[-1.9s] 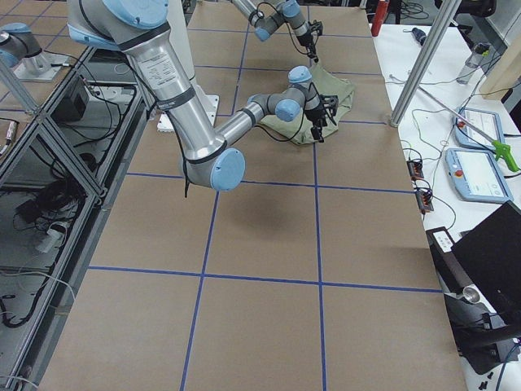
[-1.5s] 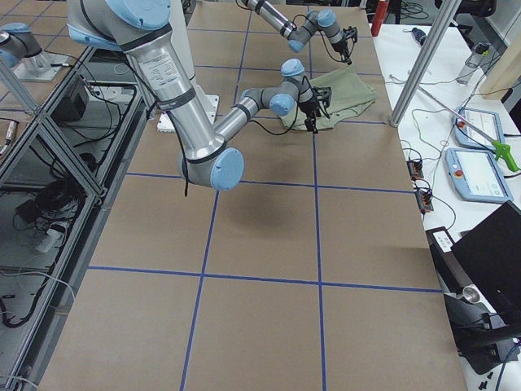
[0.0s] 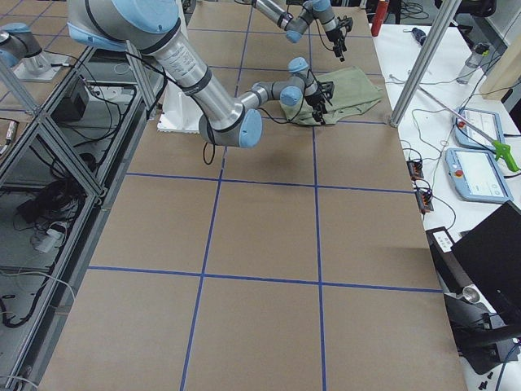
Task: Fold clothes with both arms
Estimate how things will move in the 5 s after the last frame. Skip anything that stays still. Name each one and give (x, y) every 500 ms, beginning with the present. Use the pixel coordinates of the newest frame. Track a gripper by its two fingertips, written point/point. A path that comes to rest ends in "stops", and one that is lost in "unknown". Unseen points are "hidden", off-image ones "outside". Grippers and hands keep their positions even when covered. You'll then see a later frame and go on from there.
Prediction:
olive green shirt: (332, 97) (332, 96) (331, 96) (326, 99) (315, 109) (307, 115) stops
robot's right gripper: (325, 114)/(323, 124) (325, 119)/(323, 126) (325, 119)/(325, 119) (310, 116)/(310, 116) (286, 125)/(286, 126) (282, 135)/(282, 136) (282, 120)/(282, 131) (270, 118)/(274, 128) (264, 124)/(269, 133) (266, 129)/(268, 131) (269, 132)/(270, 133)

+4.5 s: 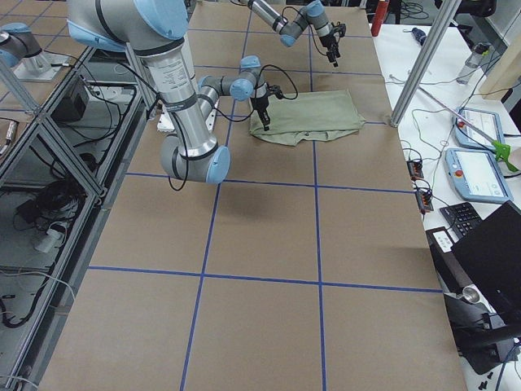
robot's left gripper: (339, 59)/(336, 68) (338, 60)/(335, 69) (337, 61)/(335, 70) (337, 61)/(334, 70) (336, 62)/(334, 70) (336, 62)/(334, 70) (335, 63)/(333, 71) (335, 63)/(333, 71) (334, 64)/(332, 72) (334, 63)/(332, 71) (310, 66)/(310, 70)
robot's right gripper: (266, 129)/(268, 131) (270, 132)/(270, 133) (266, 141)/(266, 142) (269, 130)/(270, 138) (298, 115)/(301, 125) (314, 119)/(317, 127) (314, 126)/(319, 133) (316, 130)/(321, 137) (328, 150)/(333, 157) (329, 138)/(333, 146) (307, 117)/(309, 132)

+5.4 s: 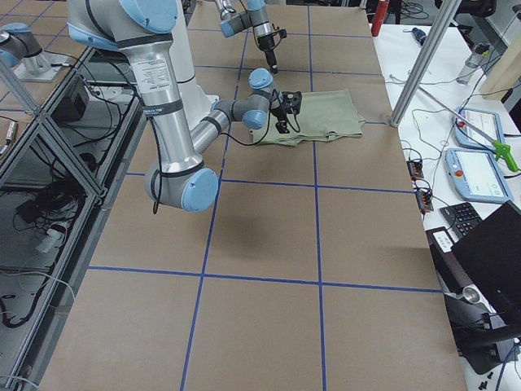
robot's left gripper: (276, 73)/(278, 74) (254, 89)/(258, 90) (252, 95)/(256, 97) (250, 99)/(255, 101) stops
robot's right gripper: (292, 115)/(289, 132) (282, 113)/(277, 131) (281, 112)/(275, 131) (281, 112)/(275, 131) (281, 112)/(275, 130) (278, 113)/(272, 131) (265, 120)/(257, 134) (259, 123)/(251, 136) (264, 125)/(256, 137) stops

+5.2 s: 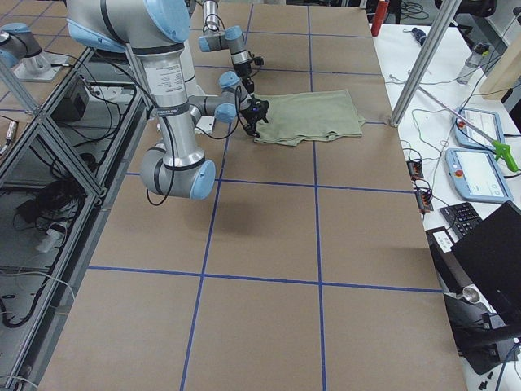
olive green shirt: (305, 117) (305, 117) (303, 116) (301, 116) (299, 115) (297, 115) (295, 115) (295, 115) (297, 116) stops
robot's left gripper: (253, 101)/(253, 102) (253, 102)/(253, 102) (252, 102)/(253, 102) (252, 99)/(253, 99) (248, 77)/(249, 77) (253, 66)/(253, 66) (279, 75)/(279, 76) (296, 83)/(296, 83) (306, 88)/(306, 89) (310, 89)/(310, 89) (310, 84)/(311, 89)
robot's right gripper: (267, 124)/(259, 137) (267, 123)/(260, 136) (265, 130)/(264, 131) (263, 123)/(262, 123) (249, 106)/(249, 106) (250, 98)/(250, 99) (274, 102)/(273, 103) (293, 110)/(292, 111) (305, 119)/(304, 119) (308, 120)/(308, 121) (312, 112)/(308, 119)

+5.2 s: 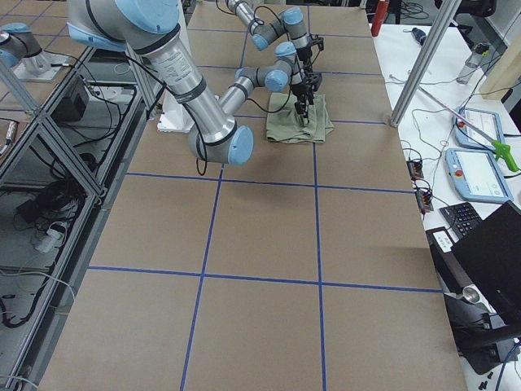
robot's left gripper: (312, 79)/(312, 85) (313, 75)/(312, 83) (312, 75)/(311, 83) (312, 75)/(311, 83) (312, 75)/(311, 83) (310, 76)/(310, 84) (311, 82)/(311, 89) (314, 90)/(316, 95) (316, 95)/(317, 98) (315, 97)/(316, 99) (319, 95)/(319, 95)
robot's right gripper: (311, 106)/(306, 118) (306, 112)/(302, 124) (306, 119)/(303, 128) (310, 123)/(310, 123) (323, 129)/(323, 130) (329, 127)/(328, 128) (330, 114)/(329, 123) (328, 113)/(326, 124) (328, 116)/(326, 128) stops

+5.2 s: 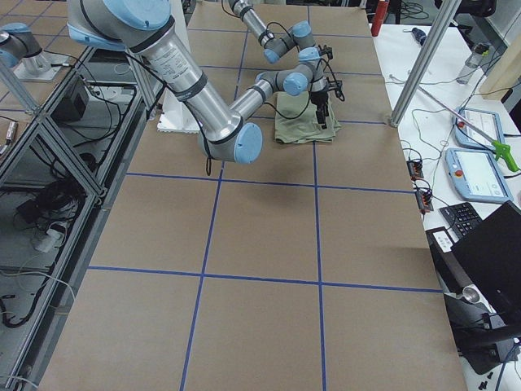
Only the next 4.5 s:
robot's left gripper: (324, 92)/(324, 92) (328, 92)/(328, 92) (321, 74)/(319, 80) (312, 36)/(306, 44) outside/(303, 8) outside outside stops
robot's right gripper: (327, 117)/(325, 129) (326, 117)/(324, 129) (325, 116)/(326, 129) (322, 133)/(328, 147) (307, 180)/(317, 199) (274, 224)/(279, 249) (265, 228)/(267, 254) (265, 228)/(267, 255) (264, 229)/(265, 257) (261, 235)/(262, 263)

